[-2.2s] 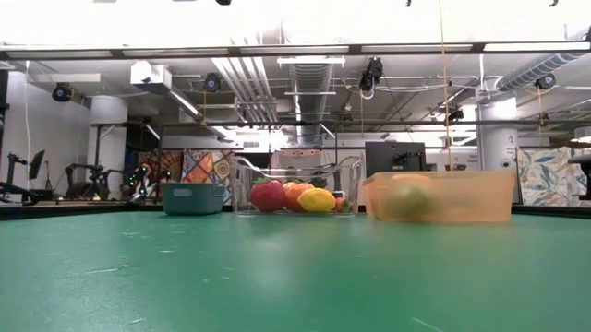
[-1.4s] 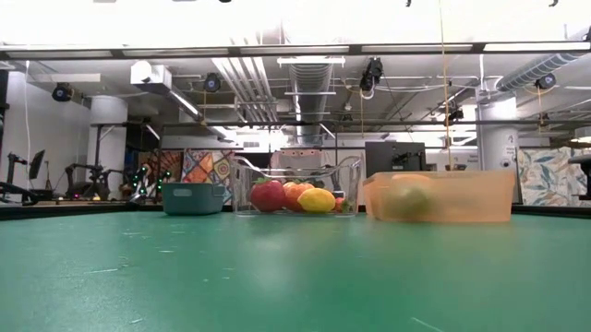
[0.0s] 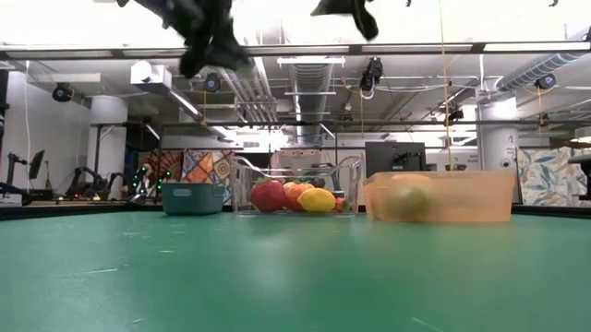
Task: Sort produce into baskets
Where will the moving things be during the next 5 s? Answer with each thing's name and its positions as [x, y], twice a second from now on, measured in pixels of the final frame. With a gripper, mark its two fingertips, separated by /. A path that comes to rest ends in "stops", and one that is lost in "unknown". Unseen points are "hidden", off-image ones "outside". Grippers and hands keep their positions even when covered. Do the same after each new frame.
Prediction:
robot's left gripper: [250, 70]/[254, 64] [190, 162]/[196, 161] [189, 173]/[203, 171] [196, 66]/[205, 52] outside [181, 11]/outside [164, 72]/[157, 43] [137, 14]/outside [141, 55]/[120, 31] [143, 76]/[125, 51] [144, 80]/[126, 56]
robot's right gripper: [308, 9]/[308, 9] [320, 41]/[320, 42] [319, 38]/[319, 38] outside [299, 28]/[299, 28] [301, 39]/[302, 39] [301, 38]/[301, 39] [301, 38]/[301, 38] [294, 17]/[294, 18] [294, 23]/[294, 23] [294, 26]/[294, 26]

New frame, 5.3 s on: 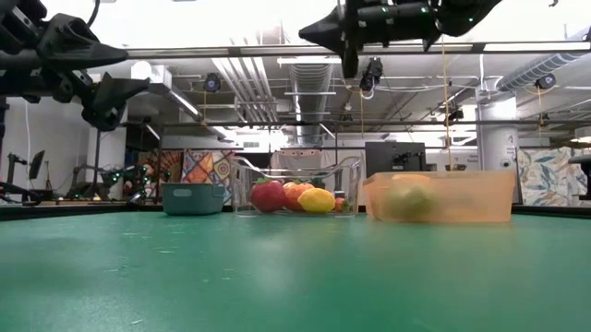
robot's right gripper: [301, 29]/[301, 29] [334, 49]/[334, 49] [362, 58]/[362, 58] [411, 84]/[411, 85] [443, 81]/[443, 81] [469, 87]/[468, 87] [469, 87]/[469, 87] [469, 88]/[469, 88] [459, 93]/[459, 93] stops

